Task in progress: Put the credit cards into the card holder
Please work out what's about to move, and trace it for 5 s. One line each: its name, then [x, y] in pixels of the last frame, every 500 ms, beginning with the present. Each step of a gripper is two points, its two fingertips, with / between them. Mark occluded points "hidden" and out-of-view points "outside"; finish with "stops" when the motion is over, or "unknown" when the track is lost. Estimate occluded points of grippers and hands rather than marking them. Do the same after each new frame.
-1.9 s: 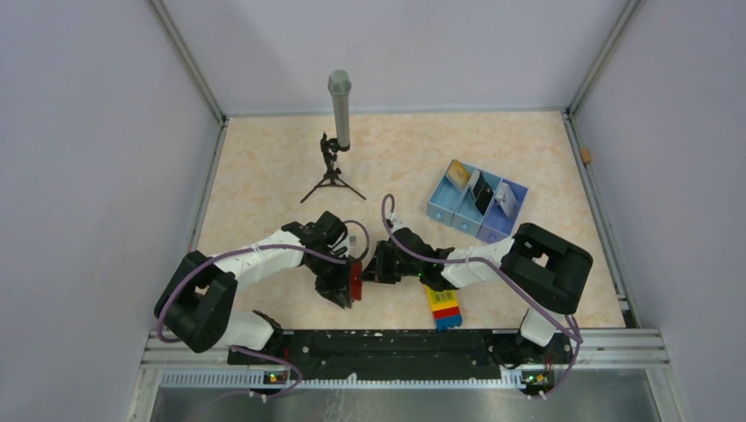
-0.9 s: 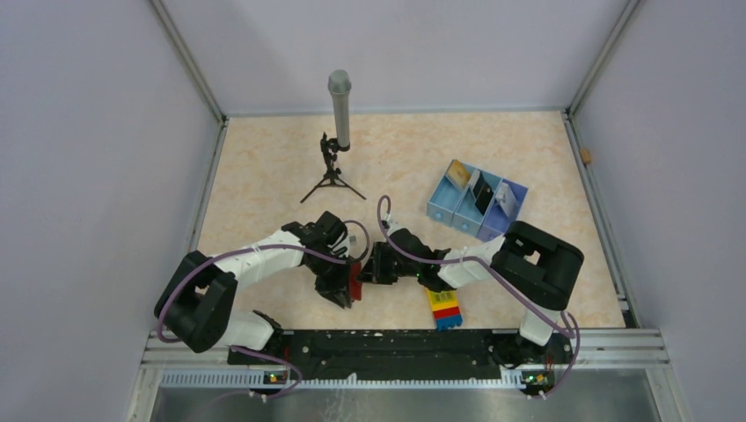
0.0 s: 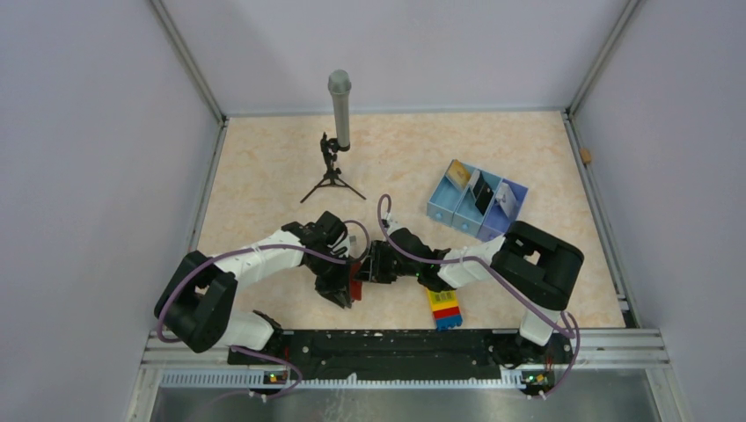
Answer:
red card holder: [354, 280] [354, 280] [354, 280] [355, 279] [355, 278] [355, 273] [351, 270] [352, 266] stops
robot's left gripper: [347, 306]/[350, 306] [347, 306]/[350, 306] [347, 306]/[350, 306] [348, 305]/[350, 305] [349, 304]/[351, 304] [349, 287]/[366, 285] [334, 269]/[351, 265] [336, 268]/[347, 266] [343, 265]/[351, 263] stops
robot's right gripper: [353, 277]/[357, 277] [353, 276]/[357, 276] [353, 275]/[357, 276] [354, 277]/[355, 277] [354, 276]/[355, 276] [366, 267]/[366, 267] [376, 272]/[376, 272] [378, 271]/[378, 271] [388, 258]/[397, 259] [389, 261]/[396, 263] [375, 260]/[381, 262]

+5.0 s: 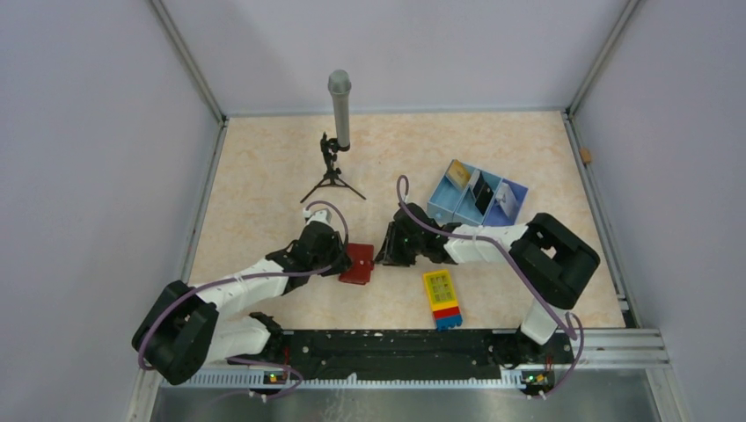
robot's left gripper: [343, 265]/[351, 263] [343, 265]/[351, 263] [343, 265]/[351, 263] [343, 265]/[351, 263] [343, 265]/[351, 263] [343, 265]/[351, 264] [343, 265]/[351, 264] [341, 264]/[355, 262] [345, 263]/[361, 255] stops

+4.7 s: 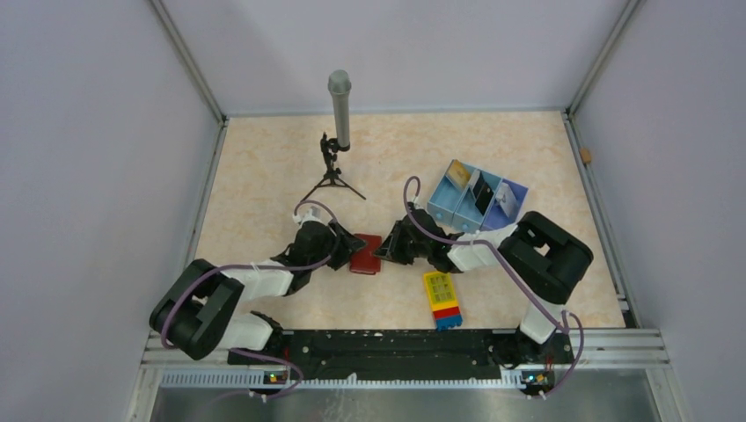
red card holder: [366, 254] [367, 254] [368, 253] [379, 224] [381, 231] [384, 240] [386, 244] [379, 234] stops
robot's left gripper: [355, 256]/[366, 246] [357, 264]/[362, 259] [362, 255]/[362, 255] [374, 218]/[374, 218] [379, 228]/[379, 229] [379, 228]/[385, 238] [389, 245]/[391, 248] [379, 233]/[380, 234] stops
robot's right gripper: [375, 255]/[378, 256] [373, 261]/[375, 262] [385, 240]/[399, 242] [411, 207]/[418, 197] [390, 223]/[393, 208] [391, 231]/[391, 231] [394, 237]/[394, 237] [402, 226]/[411, 221] [399, 236]/[403, 236] [396, 239]/[400, 239] [397, 241]/[399, 241]

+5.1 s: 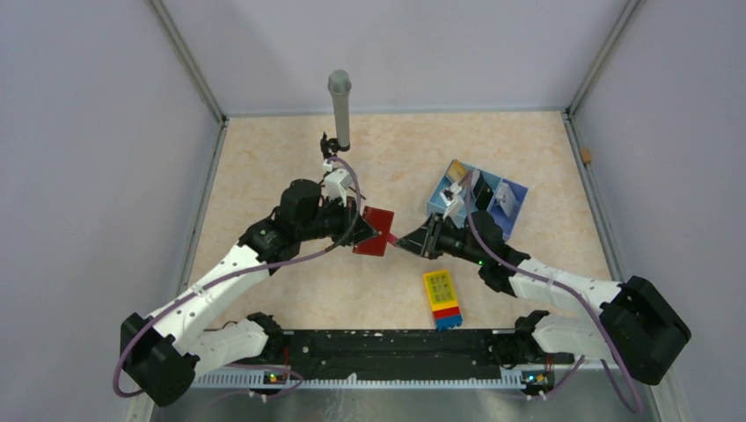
red card holder: [374, 232] [374, 233] [375, 236] [375, 240] [373, 242] [372, 243] [372, 244] [371, 245] [370, 246] [373, 248] [375, 249]
robot's left gripper: [374, 231]/[375, 232] [373, 232]/[374, 232] [376, 236]/[377, 237] [376, 243]/[377, 243] [374, 242]/[375, 243] [373, 243]/[374, 244] [372, 245]/[374, 245] [371, 245]/[373, 245] [371, 246]/[373, 247] [374, 250]/[375, 250] [378, 250]/[379, 251]
robot's right gripper: [395, 241]/[397, 241] [395, 242]/[395, 242] [390, 241]/[390, 241] [387, 243]/[387, 243] [383, 241]/[383, 241] [382, 243]/[382, 243] [379, 245]/[379, 245] [376, 245]/[376, 245] [375, 246]/[375, 246] [378, 249]/[378, 249] [380, 250]/[380, 250]

